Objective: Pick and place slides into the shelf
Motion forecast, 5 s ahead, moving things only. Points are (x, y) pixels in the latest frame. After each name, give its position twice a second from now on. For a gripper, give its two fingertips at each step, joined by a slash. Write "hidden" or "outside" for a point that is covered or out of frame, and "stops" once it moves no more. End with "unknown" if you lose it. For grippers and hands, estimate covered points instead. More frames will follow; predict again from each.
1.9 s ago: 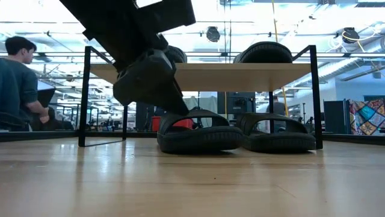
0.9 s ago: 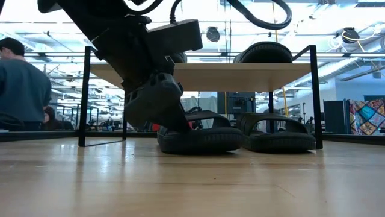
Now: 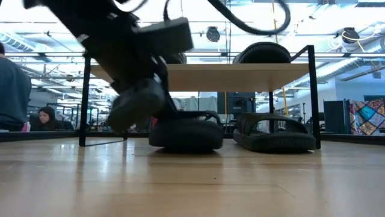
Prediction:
black slide sandal: (186, 132) (173, 131) (174, 134) (174, 132) (174, 134) stops
robot's left gripper: (178, 122)/(178, 123) (165, 122)/(165, 123) (164, 130)/(165, 138) (177, 96)/(178, 106) (172, 113)/(172, 113) (165, 139)/(165, 139) (176, 109)/(176, 109) (162, 11)/(162, 11) (114, 38)/(114, 38) (99, 75)/(99, 75) (100, 95)/(100, 95)
robot's right gripper: outside outside outside outside outside outside outside outside outside (337, 28)/(337, 28) (331, 47)/(331, 47)

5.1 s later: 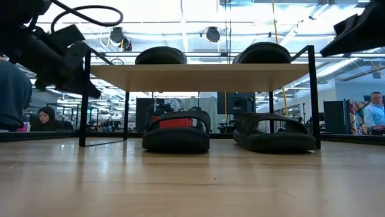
robot's left gripper: (101, 97)/(101, 97) (105, 93)/(105, 93) (104, 96)/(104, 96) (102, 111)/(102, 111) (102, 113)/(102, 113) (91, 109)/(91, 109) (87, 59)/(87, 59) (82, 31)/(82, 31) (80, 52)/(80, 52) (72, 55)/(72, 55) (73, 54)/(73, 54)
robot's right gripper: (323, 55)/(323, 55) (313, 69)/(313, 69) (309, 71)/(309, 71) (309, 71)/(309, 71) (309, 72)/(309, 72) (321, 61)/(321, 61) (331, 15)/(331, 15) (330, 20)/(330, 20) (325, 47)/(325, 47) (338, 39)/(338, 39) (332, 39)/(332, 39)

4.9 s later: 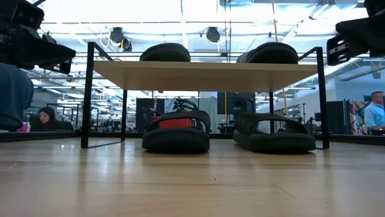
wooden shelf with black frame: (205, 81) (205, 81) (205, 81) (203, 81) (198, 82) stops
black slide sandal: (269, 54) (269, 54) (269, 54) (267, 55) (263, 58) (259, 60) stops
robot's left gripper: (71, 55)/(71, 55) (74, 54)/(74, 54) (69, 56)/(69, 56) (57, 59)/(57, 59) (59, 67)/(59, 67) (64, 67)/(64, 67) (59, 66)/(59, 66) (68, 67)/(68, 67) (67, 69)/(67, 68) (77, 64)/(77, 64) (90, 74)/(90, 74)
robot's right gripper: (337, 39)/(337, 39) (320, 44)/(320, 44) (327, 49)/(327, 49) (333, 52)/(333, 52) (312, 74)/(312, 74) (316, 70)/(316, 70) (345, 71)/(345, 71) (315, 48)/(315, 48) (303, 56)/(303, 56) (303, 70)/(303, 70) (303, 81)/(303, 81)

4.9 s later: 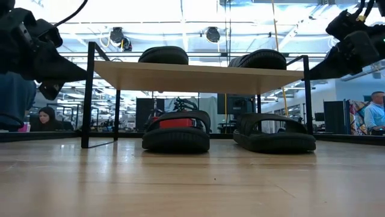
wooden shelf with black frame: (194, 83) (200, 82) (205, 82) (211, 81) stops
black slide sandal: (164, 56) (167, 55) (169, 54) (172, 54) stops
black slide sandal: (259, 60) (264, 58) (269, 57) (274, 55) stops
robot's left gripper: (88, 76)/(88, 76) (100, 75)/(100, 75) (113, 79)/(113, 79) (111, 87)/(111, 87) (102, 99)/(102, 99) (102, 73)/(102, 73) (87, 28)/(87, 28) (81, 34)/(81, 34) (104, 30)/(104, 30) (114, 56)/(114, 56) (123, 71)/(123, 71)
robot's right gripper: (303, 79)/(303, 79) (303, 80)/(303, 80) (310, 84)/(310, 84) (311, 89)/(311, 89) (312, 98)/(312, 98) (300, 54)/(300, 54) (324, 14)/(324, 14) (381, 6)/(381, 6) (367, 14)/(367, 14) (328, 58)/(328, 58) (317, 70)/(317, 70)

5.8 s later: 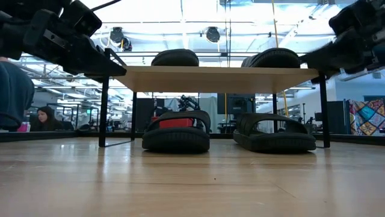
robot's left gripper: (125, 72)/(125, 72) (120, 66)/(120, 66) (125, 69)/(125, 69) (123, 70)/(123, 70) (103, 75)/(103, 75) (159, 105)/(159, 105) (181, 143)/(181, 143) (193, 139)/(193, 139) (199, 125)/(199, 125) (191, 84)/(190, 84) (186, 86)/(186, 86)
robot's right gripper: (307, 72)/(307, 72) (310, 64)/(310, 64) (316, 68)/(316, 68) (326, 67)/(326, 67) (377, 62)/(377, 62) (380, 77)/(380, 77) (382, 76)/(382, 76) (381, 75)/(381, 75) outside outside (338, 133)/(338, 133)

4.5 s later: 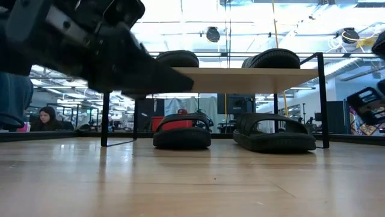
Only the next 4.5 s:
robot's left gripper: (191, 84)/(190, 84) (186, 86)/(186, 86) (185, 88)/(185, 88) (184, 93)/(184, 93) (177, 88)/(177, 88) (153, 16)/(153, 16) (101, 13)/(101, 13) (98, 22)/(98, 22) (110, 36)/(110, 36) (92, 25)/(92, 25)
robot's right gripper: outside (338, 133)/(338, 133) (299, 149)/(299, 149) (282, 149)/(282, 149) (298, 83)/(298, 83) (288, 37)/(288, 37) (312, 9)/(312, 9) (324, 11)/(324, 11) (316, 24)/(316, 24) (319, 28)/(319, 28)

